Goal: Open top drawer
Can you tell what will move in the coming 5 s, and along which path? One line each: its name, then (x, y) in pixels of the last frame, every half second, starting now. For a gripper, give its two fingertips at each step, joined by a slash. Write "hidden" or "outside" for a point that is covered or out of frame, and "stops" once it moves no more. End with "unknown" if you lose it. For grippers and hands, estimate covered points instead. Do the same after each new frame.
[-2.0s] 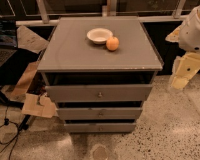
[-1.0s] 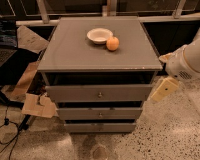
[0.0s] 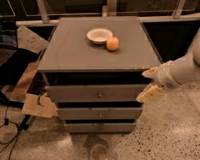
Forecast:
robot gripper with yellow fingers: (142, 74)/(137, 100) (140, 78)/(137, 96) (138, 83)/(136, 91) (135, 87)/(135, 90) (131, 92)/(130, 95) (128, 95)/(127, 98) (125, 90)/(125, 93) (123, 84)/(122, 87) (122, 80)/(122, 83) (119, 78)/(118, 81) (117, 77)/(117, 79)

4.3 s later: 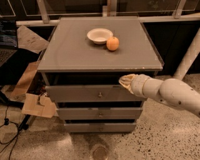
robot gripper with yellow fingers: (120, 79)/(119, 82) (118, 77)/(117, 80) (117, 77)/(117, 79) (118, 77)/(117, 80) (118, 77)/(117, 80) (118, 77)/(118, 80) (119, 78)/(118, 81) (120, 79)/(120, 82) (127, 86)/(126, 89) (126, 81)/(125, 84) (125, 78)/(124, 81)

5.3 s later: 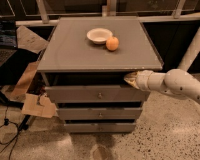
robot gripper with yellow fingers: (125, 77)/(124, 79) (124, 78)/(123, 80) (123, 80)/(122, 83) (123, 79)/(122, 82) (123, 78)/(122, 80) (123, 78)/(122, 81) (124, 78)/(123, 81) (124, 79)/(123, 82) stops

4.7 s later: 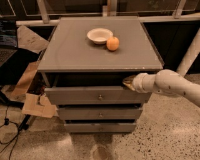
gray drawer with metal knob: (99, 90) (99, 90) (99, 91) (99, 92) (99, 93) (99, 95) (99, 98) (99, 100) stops
robot gripper with yellow fingers: (123, 80)/(123, 82) (124, 80)/(123, 83) (124, 82)/(123, 85) (124, 84)/(123, 87) (122, 85)/(121, 88) (122, 88)/(121, 91) (123, 92)/(122, 95) (124, 95)/(123, 98) (125, 96)/(124, 98) (127, 87)/(125, 93) (130, 81)/(122, 96)

